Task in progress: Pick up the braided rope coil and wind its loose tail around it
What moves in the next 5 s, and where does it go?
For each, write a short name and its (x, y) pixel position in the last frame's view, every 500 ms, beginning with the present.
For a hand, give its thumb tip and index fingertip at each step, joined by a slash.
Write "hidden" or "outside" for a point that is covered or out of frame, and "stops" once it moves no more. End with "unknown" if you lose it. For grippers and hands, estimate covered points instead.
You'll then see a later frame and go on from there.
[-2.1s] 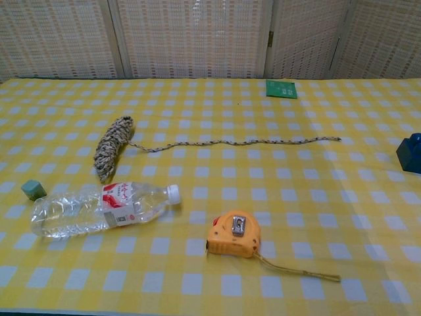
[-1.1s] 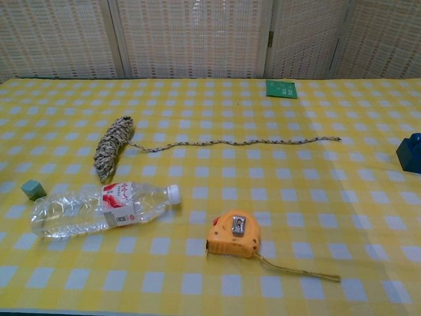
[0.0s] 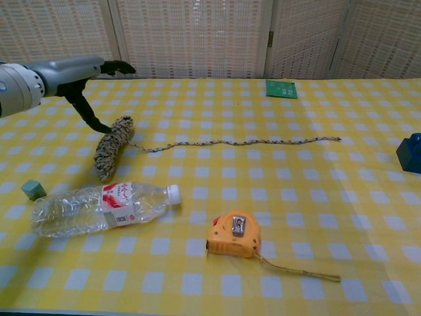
braided rope coil: (116, 147) (116, 147) (112, 144) (108, 141) (107, 141) (107, 140) (108, 140) (120, 122) (126, 119) (127, 122) (126, 123)
left robot hand: (110, 131)/(135, 72) (130, 146)/(147, 93) (111, 154)/(128, 103) (96, 156)/(108, 118) (95, 156)/(101, 130) (97, 153)/(101, 132) (98, 147)/(101, 130) (109, 130)/(112, 112) (114, 127)/(119, 107) (116, 130)/(121, 110) (115, 131)/(119, 111)
right robot hand: outside outside outside outside outside outside outside outside (398, 98)/(368, 77) (330, 112)/(313, 103) (301, 127)/(290, 120)

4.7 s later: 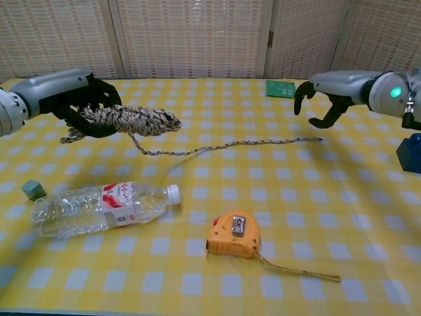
braided rope coil: (128, 121) (124, 124) (121, 127) (119, 130) (118, 132) (117, 131) (124, 123) (151, 111) (193, 124) (203, 128) (181, 77)
left robot hand: (116, 130)/(121, 109) (114, 133)/(118, 112) (111, 135)/(115, 115) (109, 138)/(114, 118) (109, 141)/(114, 121) (108, 140)/(112, 120) (114, 132)/(118, 112) (139, 120)/(144, 97) (180, 133)/(187, 109) (193, 138)/(195, 115) (177, 88)/(168, 72)
right robot hand: (310, 120)/(297, 114) (295, 131)/(286, 124) (283, 140)/(278, 133) (282, 144)/(279, 137) (284, 145)/(281, 140) (284, 145)/(283, 140) (280, 136)/(280, 132) (268, 113)/(268, 109) (228, 71)/(230, 68) (213, 3)/(212, 13) (227, 45)/(224, 53)

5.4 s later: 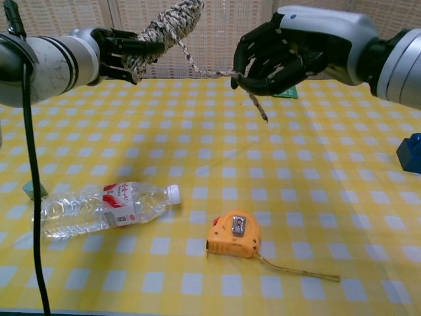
braided rope coil: (164, 36) (148, 11) (154, 11) (181, 39) (195, 91) (191, 126) (185, 123) (172, 82) (161, 51) (153, 25) (144, 31)
left robot hand: (164, 47)/(147, 38) (152, 14)/(139, 9) (157, 12)/(143, 3) (174, 50)/(161, 27) (179, 106)/(176, 74) (177, 134)/(181, 109) (174, 131)/(173, 108) (166, 94)/(154, 71) (158, 63)/(142, 40) (149, 36)/(132, 12) (136, 44)/(120, 18)
right robot hand: (237, 79)/(234, 86) (252, 104)/(249, 110) (257, 101)/(255, 107) (249, 77)/(246, 83) (236, 48)/(234, 55) (221, 38)/(222, 50) (206, 50)/(207, 62) (204, 68)/(205, 79) (229, 77)/(219, 63) (258, 83)/(235, 39) outside

